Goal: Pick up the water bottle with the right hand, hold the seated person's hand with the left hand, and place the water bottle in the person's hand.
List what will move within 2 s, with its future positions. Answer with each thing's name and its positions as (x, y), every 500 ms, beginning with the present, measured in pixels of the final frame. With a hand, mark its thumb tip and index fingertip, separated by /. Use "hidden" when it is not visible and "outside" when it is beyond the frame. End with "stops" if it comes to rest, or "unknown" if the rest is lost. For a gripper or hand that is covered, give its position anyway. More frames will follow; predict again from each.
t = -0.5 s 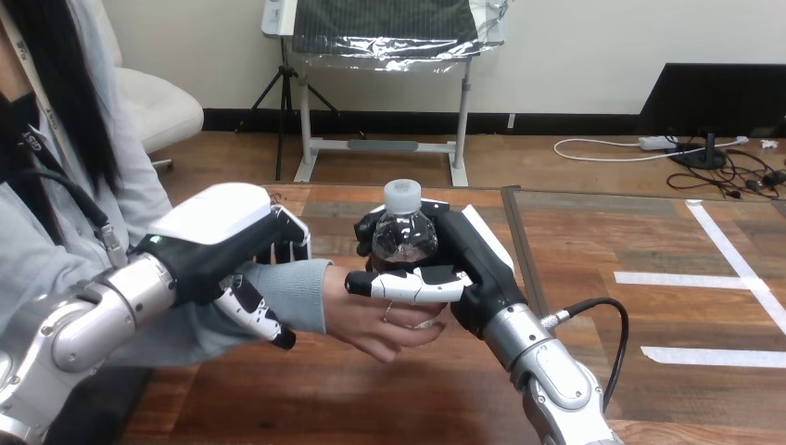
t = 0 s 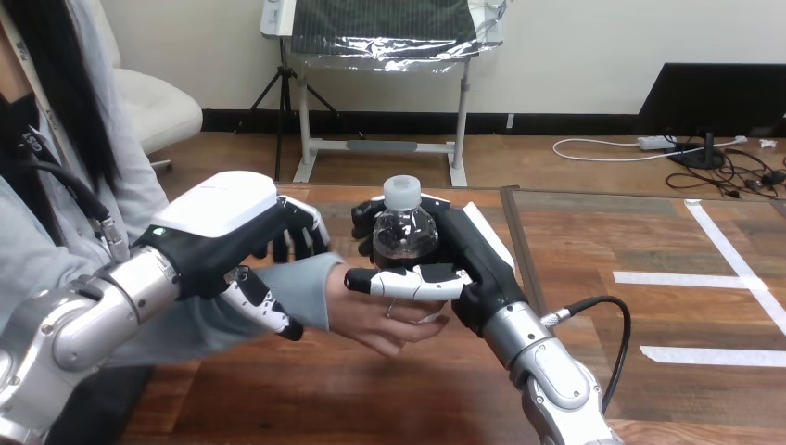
clear plastic water bottle: (405, 252) (407, 256) (409, 260) (395, 266) (359, 275)
left robot hand: (296, 333)/(324, 247) (302, 342)/(330, 232) (308, 351)/(336, 218) (310, 360)/(333, 212) (305, 370)/(319, 219)
right robot hand: (349, 280)/(355, 214) (356, 269)/(363, 202) (364, 258)/(371, 189) (374, 248)/(382, 179) (388, 240)/(399, 171)
person's hand: (386, 269)/(445, 304) (385, 272)/(443, 304) (385, 275)/(442, 304) (372, 281)/(427, 306) (340, 292)/(393, 311)

